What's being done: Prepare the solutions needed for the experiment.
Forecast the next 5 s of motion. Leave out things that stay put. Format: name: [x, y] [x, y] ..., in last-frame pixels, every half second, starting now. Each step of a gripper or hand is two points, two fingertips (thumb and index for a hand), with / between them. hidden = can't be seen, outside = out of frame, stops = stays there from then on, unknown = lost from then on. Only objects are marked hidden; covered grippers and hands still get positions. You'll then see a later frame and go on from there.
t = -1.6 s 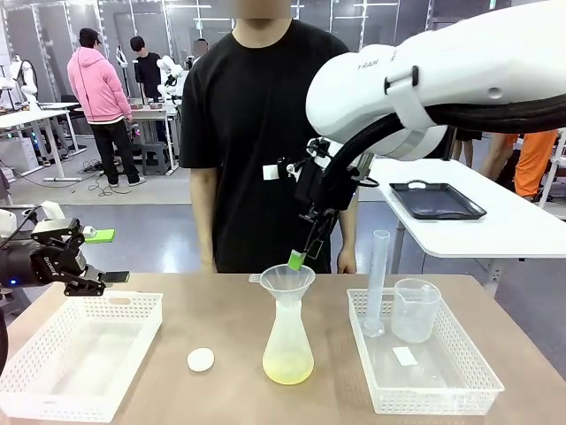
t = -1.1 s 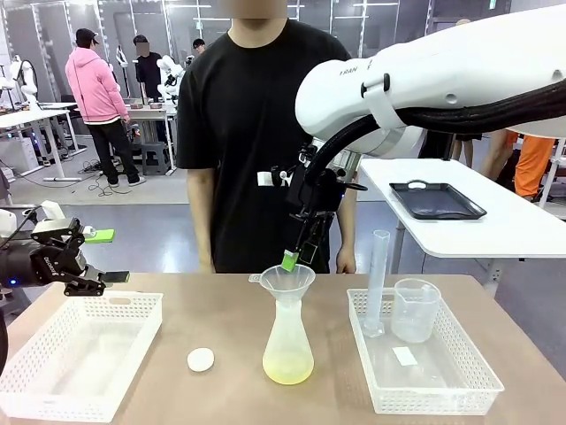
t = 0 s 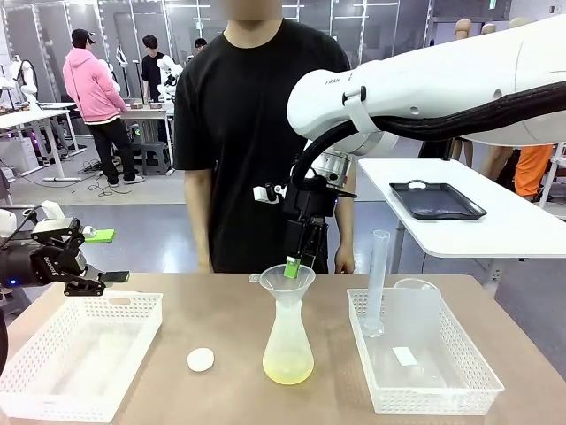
clear plastic funnel: [287, 287] [287, 287] [288, 287] [288, 285] [288, 275] [288, 260] [292, 248] [314, 238] [349, 228] [384, 238] [406, 249]
hand on the right: [337, 272]/[344, 278] [337, 272]/[344, 278] [338, 272]/[345, 278] [338, 272]/[345, 278] [337, 272]/[345, 278] [335, 272]/[343, 278] [334, 272]/[341, 278] [335, 272]/[341, 278] [335, 271]/[341, 277] [322, 255]/[327, 264] [305, 264]/[312, 278]
robot's right gripper: [303, 276]/[291, 279] [300, 280]/[297, 281] [299, 281]/[298, 281] [299, 281]/[298, 281] [297, 268]/[297, 268] [297, 253]/[297, 253] [301, 241]/[301, 241] [310, 232]/[310, 233] [355, 220]/[355, 220] [402, 230]/[401, 230] [410, 239]/[410, 239]

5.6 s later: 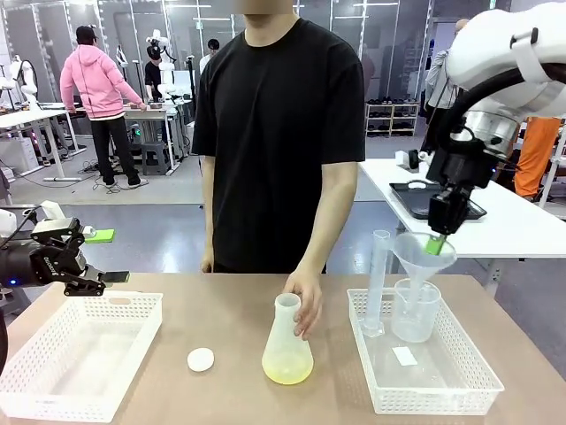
clear plastic funnel: [421, 259] [430, 293] [426, 318] [421, 325] [413, 348] stops
conical flask with yellow liquid: [287, 344] [271, 303] [274, 281] [279, 269] [268, 265] [264, 267] [269, 267] [268, 282] [259, 319] [254, 339] [254, 340]
white screw cap: [201, 359] [201, 359] [201, 359] [214, 331] [264, 219] [259, 226] [264, 228] [261, 241] [255, 278] [252, 298] [252, 299]
hand on the left: [211, 270]/[206, 278] [210, 261]/[204, 269] [211, 270]/[202, 281] [224, 323]/[214, 344] [258, 212]/[261, 224] [274, 215]/[255, 225] [256, 213]/[259, 215] [263, 233]/[257, 243] [267, 272]/[250, 289] [258, 281]/[243, 296] [227, 267]/[218, 277]
hand on the right: [284, 297]/[297, 319] [277, 258]/[279, 278] [281, 237]/[280, 257] [280, 227]/[281, 244] [270, 226]/[268, 242] [268, 226]/[264, 241] [272, 227]/[269, 243] [276, 236]/[286, 246] [312, 247]/[321, 255] [333, 257]/[336, 266] [324, 260]/[325, 269]
robot's right gripper: [431, 252]/[431, 252] [451, 296]/[451, 296] [439, 313]/[438, 313] [439, 316]/[435, 315] [450, 316]/[432, 314] [451, 314]/[430, 311] [451, 315]/[430, 312] [450, 315]/[430, 312] [443, 303]/[423, 295] [426, 292]/[414, 266] [413, 280]/[413, 244]

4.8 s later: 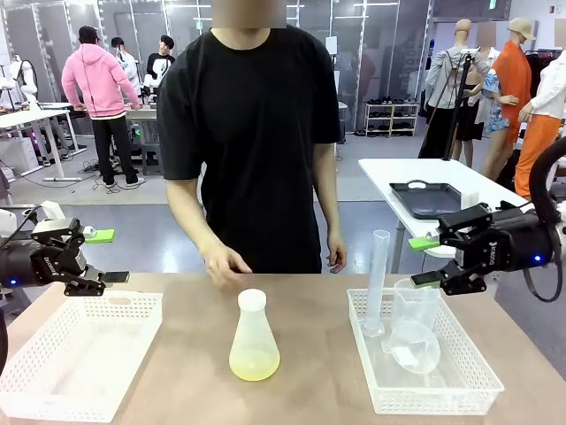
clear plastic funnel: [413, 348] [413, 348] [413, 348] [413, 348] [413, 348] [413, 348] [414, 335] [418, 270] [415, 207] [428, 178] [435, 187]
white perforated basket: [421, 352] [421, 352] [421, 352] [421, 352] [421, 352] [421, 352] [420, 339] [417, 274] [409, 208] [424, 183] [431, 192]
clear graduated cylinder: [377, 284] [377, 284] [377, 284] [377, 284] [377, 284] [377, 284] [379, 274] [393, 221] [383, 172] [403, 154] [414, 163]
clear plastic beaker: [415, 311] [415, 311] [415, 311] [415, 311] [415, 311] [415, 311] [415, 300] [418, 247] [407, 190] [423, 168] [432, 178]
hand on the left: [250, 271]/[239, 282] [202, 265]/[196, 273] [202, 274]/[195, 283] [237, 277]/[231, 288] [324, 294]/[326, 309] [392, 330]/[401, 348] [423, 364]/[432, 382] [413, 283]/[411, 294] [420, 211]/[417, 220] [435, 187]/[432, 194] [444, 193]/[441, 201]
hand on the right: [330, 263]/[333, 271] [318, 257]/[319, 266] [321, 254]/[324, 262] [331, 249]/[332, 255] [352, 250]/[344, 254] [374, 265]/[367, 269] [393, 284]/[399, 289] [401, 232]/[405, 239] [389, 180]/[393, 186] [405, 162]/[409, 167] [417, 172]/[421, 177]
robot's left gripper: [117, 238]/[130, 275] [117, 238]/[130, 275] [117, 238]/[130, 275] [117, 238]/[130, 275] [117, 238]/[130, 275] [119, 244]/[130, 264] [126, 281]/[130, 260] [134, 286]/[130, 255] [133, 285]/[130, 254] [167, 315]/[172, 283] [206, 330]/[211, 299]
robot's right gripper: [414, 282]/[412, 248] [410, 274]/[411, 238] [403, 274]/[404, 238] stops

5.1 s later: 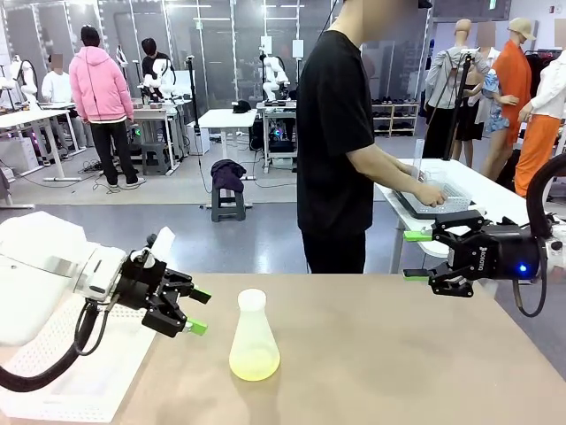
robot's left gripper: [207, 330]/[212, 299] [207, 330]/[212, 299] [222, 336]/[227, 306] [232, 336]/[239, 308] [241, 335]/[248, 308] [252, 330]/[259, 303] [265, 336]/[273, 309] [270, 332]/[278, 307] [273, 328]/[279, 311] [279, 321]/[280, 316] [281, 318]/[283, 312]

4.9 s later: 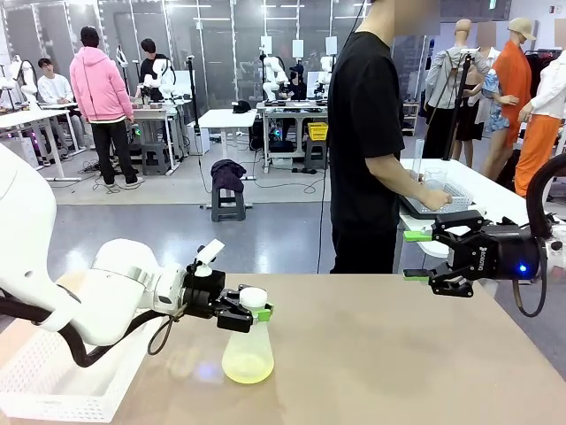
conical flask with yellow liquid: [249, 341] [230, 333] [200, 319] [141, 283] [91, 274] [90, 299] [94, 322] [96, 331] [97, 336] stops
white screw cap: [253, 297] [235, 289] [203, 275] [138, 241] [79, 231] [79, 256] [84, 280] [88, 290] [90, 295] stops
robot's left gripper: [281, 318]/[283, 312] [271, 314]/[273, 308] [231, 295]/[234, 289] [167, 255]/[170, 249] [115, 242]/[117, 237] [113, 266]/[115, 261] [117, 291]/[118, 285] [120, 301]/[122, 295] [122, 306]/[123, 300] [121, 312]/[124, 298] [115, 322]/[120, 297]

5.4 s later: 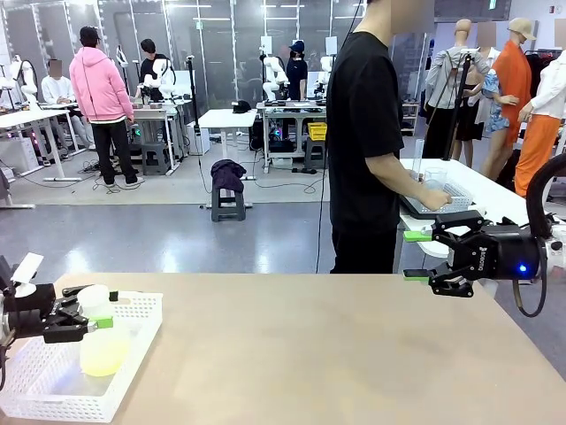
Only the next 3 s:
robot's left gripper: [114, 323]/[120, 297] [114, 323]/[120, 297] [113, 323]/[119, 297] [79, 322]/[85, 295] [33, 326]/[47, 309] outside/[20, 296] outside/[6, 292]

